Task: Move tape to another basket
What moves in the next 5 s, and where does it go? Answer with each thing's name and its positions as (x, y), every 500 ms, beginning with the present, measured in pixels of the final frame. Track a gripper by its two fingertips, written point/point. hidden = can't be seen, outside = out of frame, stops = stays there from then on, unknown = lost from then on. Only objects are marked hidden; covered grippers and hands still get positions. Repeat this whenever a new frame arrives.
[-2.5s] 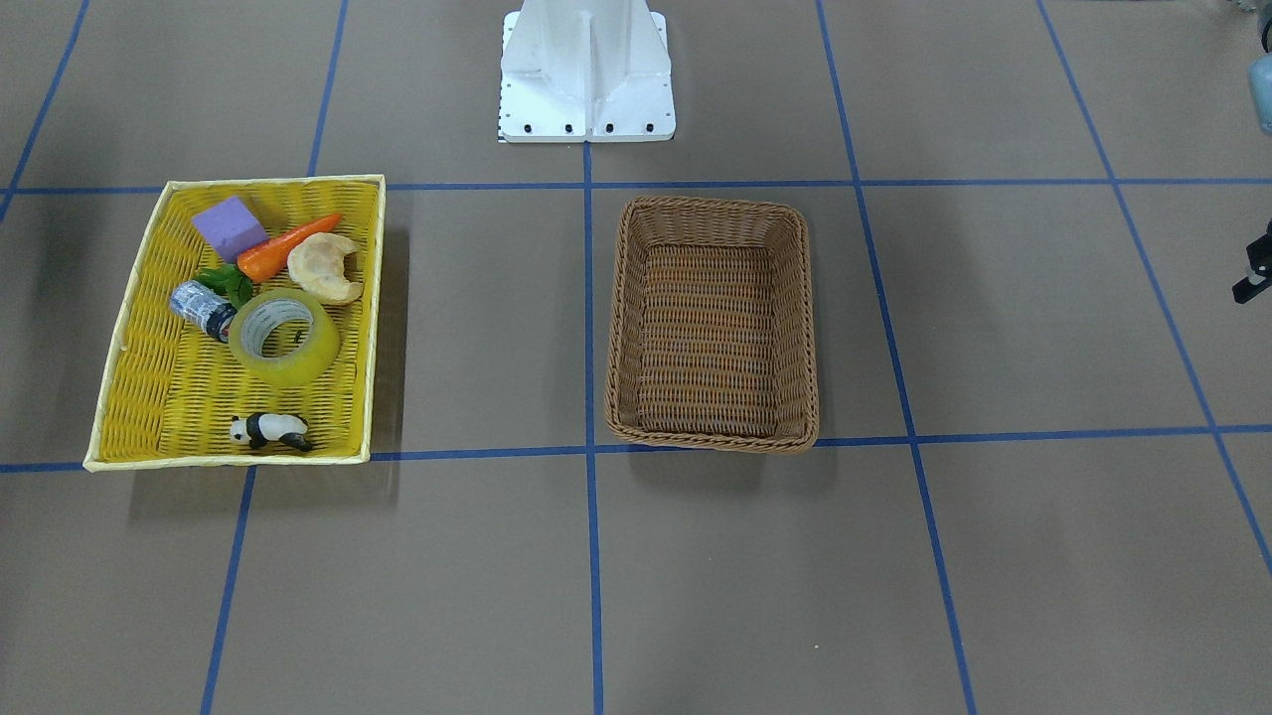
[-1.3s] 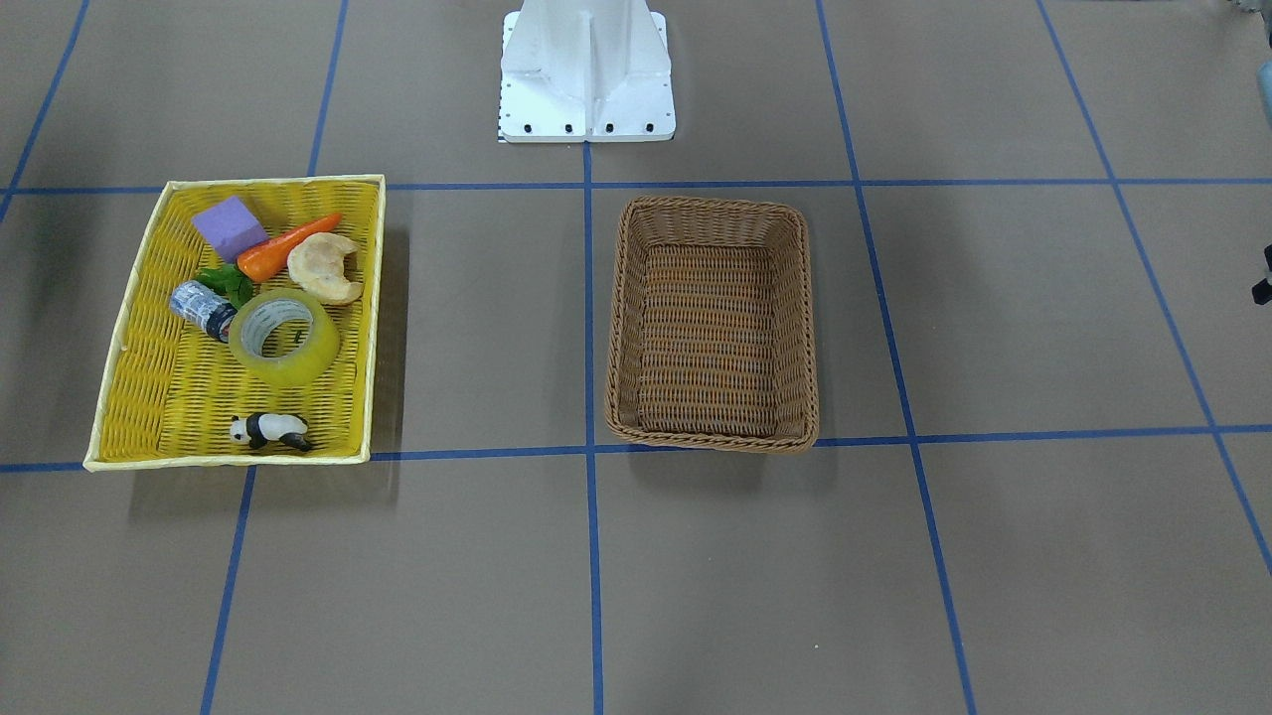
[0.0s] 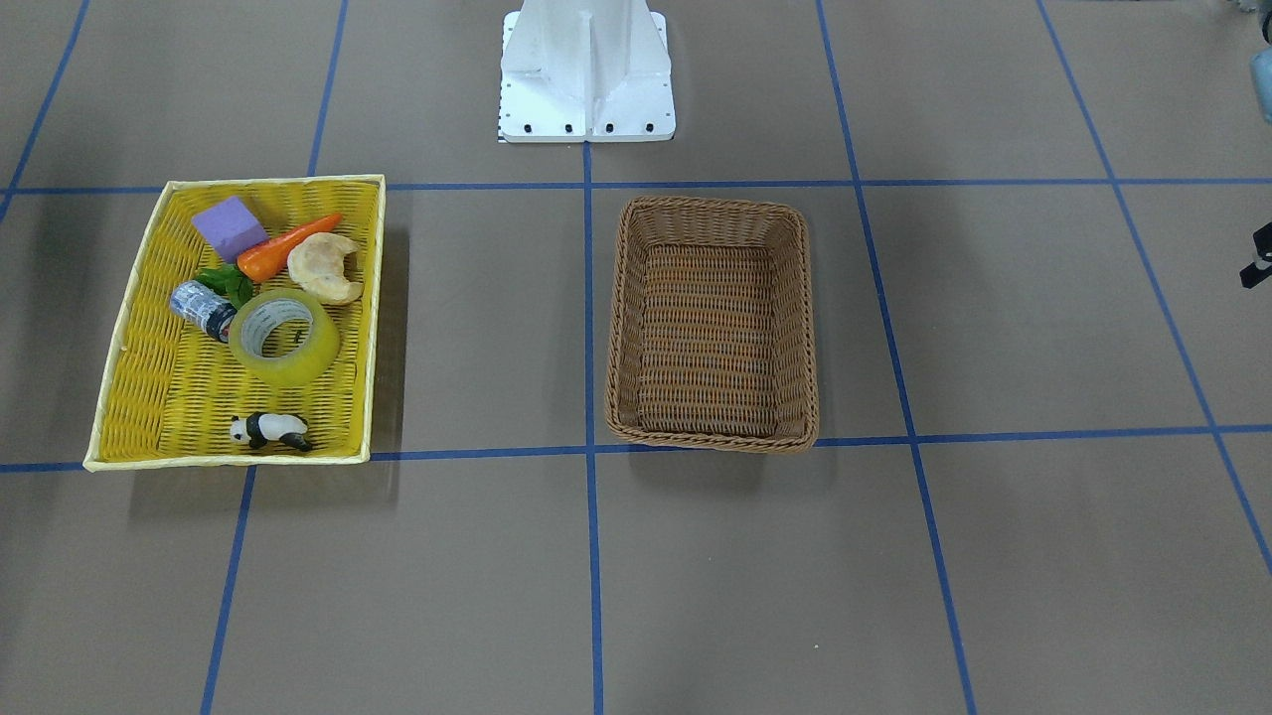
yellow tape roll: (284, 338) (284, 338) (284, 338) (284, 338) (284, 338) (284, 338) (277, 329) (285, 308) (355, 278) (432, 247) (508, 215)
robot's left gripper: outside/(1250, 282) outside/(1248, 280) outside/(1247, 276) outside/(1247, 278) outside/(1248, 281) outside/(1247, 281) outside/(1247, 281) outside/(1225, 273) (1237, 286)/(1181, 262) (1158, 287)/(1110, 263) (1110, 297)/(1060, 269)
robot's right gripper: outside outside (146, 356)/(67, 381) (260, 344)/(187, 378) (280, 333)/(216, 371) (281, 336)/(231, 368) (260, 346)/(246, 356) (261, 327)/(246, 336) (322, 288)/(307, 295) (409, 257)/(394, 264) (486, 232)/(472, 239)

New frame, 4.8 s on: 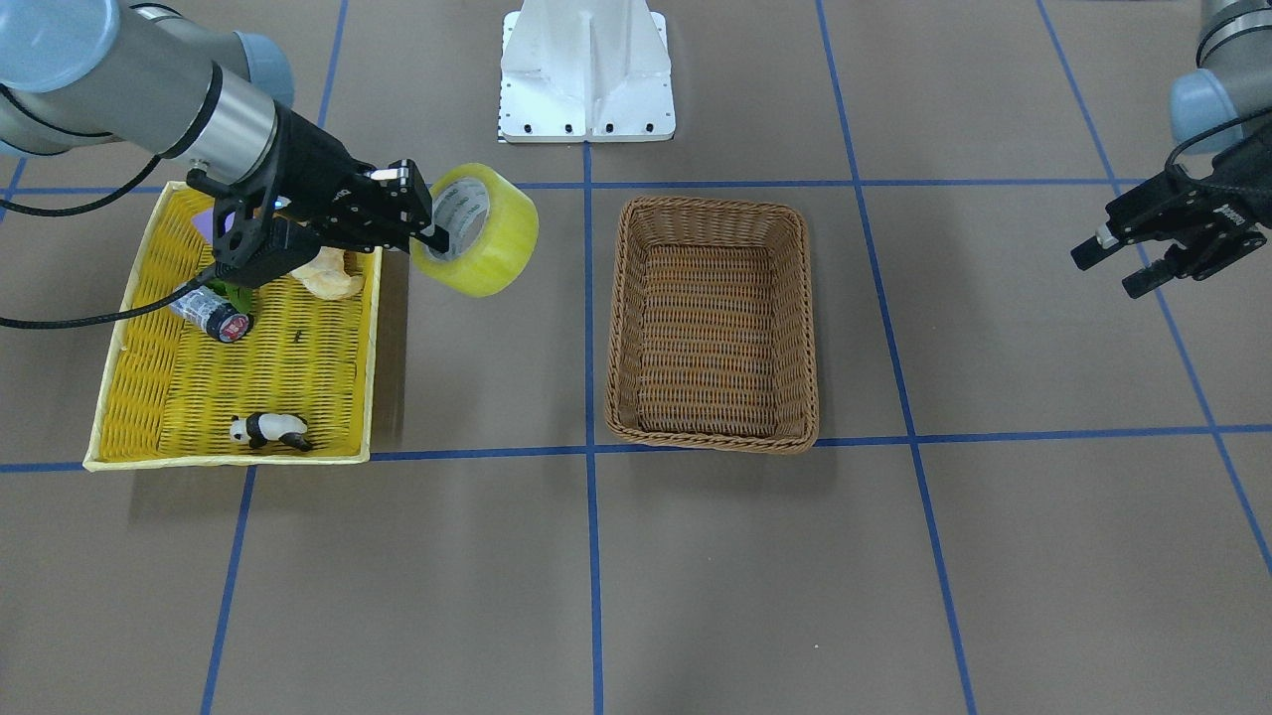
yellow tape roll: (475, 230) (543, 194) (573, 142) (592, 123) (607, 119) (622, 100) (637, 79) (648, 66) (657, 58) (663, 64) (670, 72)
robot's left gripper: (1127, 292)/(1079, 265) (1067, 291)/(1023, 264) (922, 253)/(894, 223) (787, 190)/(776, 153) (707, 111)/(710, 63) (680, 87)/(687, 34) (675, 79)/(681, 24) (673, 69)/(680, 13) (668, 49)/outside (657, 33)/(659, 12) (658, 32)/(659, 18)
robot's right gripper: (449, 245)/(434, 252) (520, 209)/(507, 216) (556, 158)/(544, 166) (585, 126)/(576, 136) (597, 137)/(592, 144) (620, 107)/(617, 113) (633, 90)/(630, 96) (648, 73)/(645, 79) (654, 69)/(653, 76) (659, 68)/(657, 74) (649, 65)/(645, 85)

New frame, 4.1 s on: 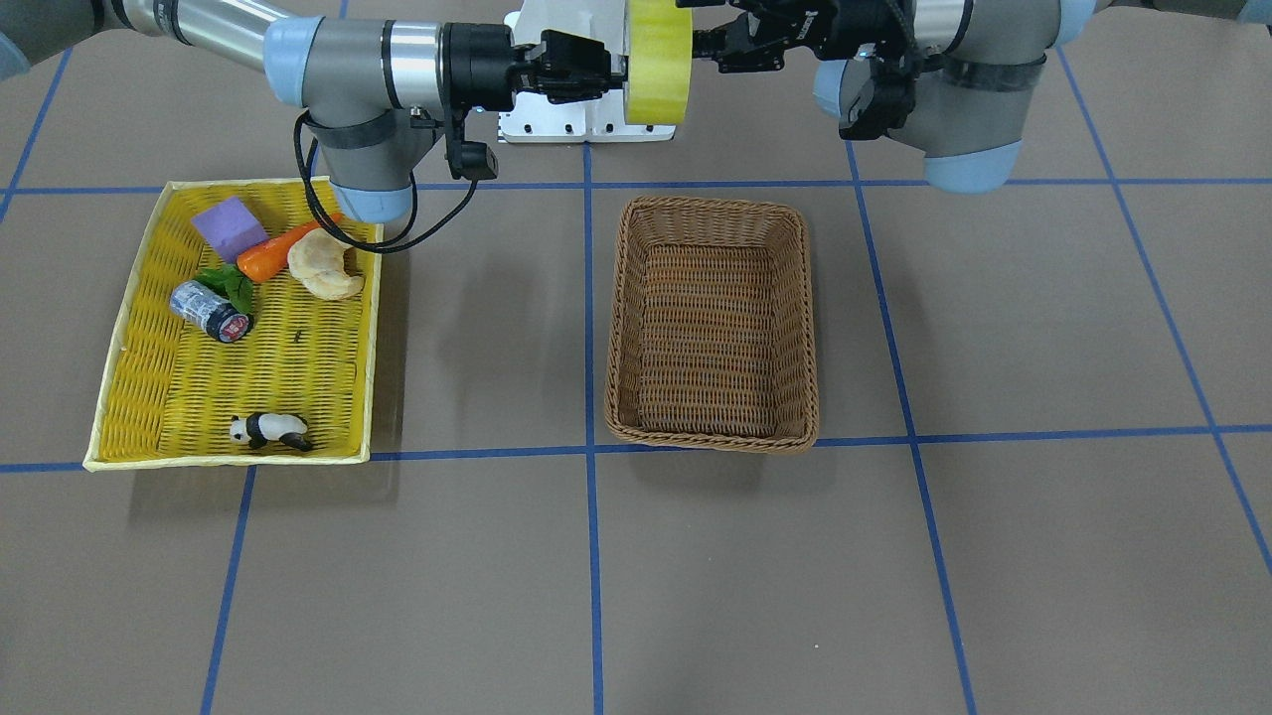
yellow tape roll: (658, 58) (664, 65) (670, 73) (680, 87) (717, 162) (755, 236) (777, 260) (784, 274) (771, 298) (756, 308) (740, 309)
robot's left gripper: (667, 48)/outside (657, 33)/(659, 13) (658, 33)/(660, 19) (677, 70)/(677, 57) (695, 157)/(689, 144) (730, 222)/(718, 212) (768, 244)/(752, 238) (755, 259)/(738, 257) (746, 290)/(729, 290) (722, 304)/(706, 305) (703, 310)/(688, 311)
robot's right gripper: (655, 69)/(653, 75) (659, 68)/(658, 75) (644, 64)/(640, 87) (576, 84)/(578, 115) (457, 159)/(448, 210) (336, 255)/(302, 306) (200, 334)/(141, 375) (79, 379)/outside (4, 382)/outside outside outside

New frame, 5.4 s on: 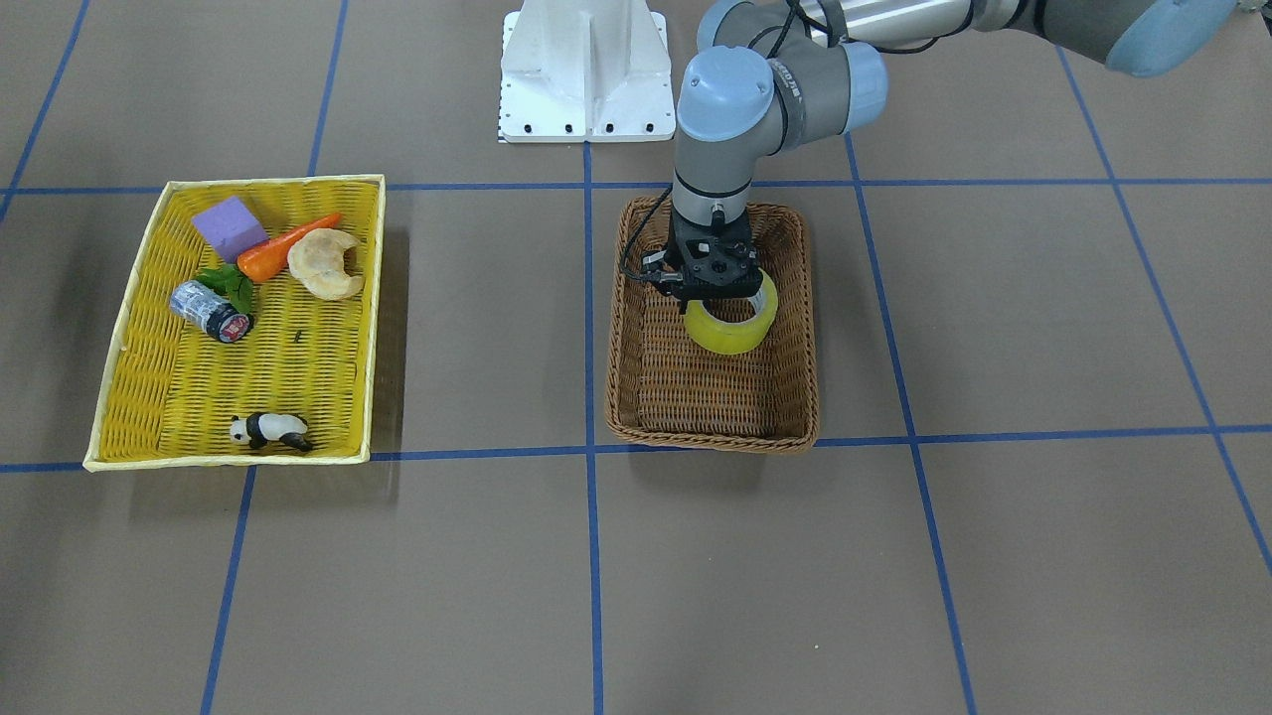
robot's left gripper: (700, 311)/(685, 311) (700, 310)/(685, 311) (711, 309)/(675, 310) (766, 307)/(691, 304) (969, 352)/(885, 338) (1266, 374)/(1175, 351) outside outside outside outside outside

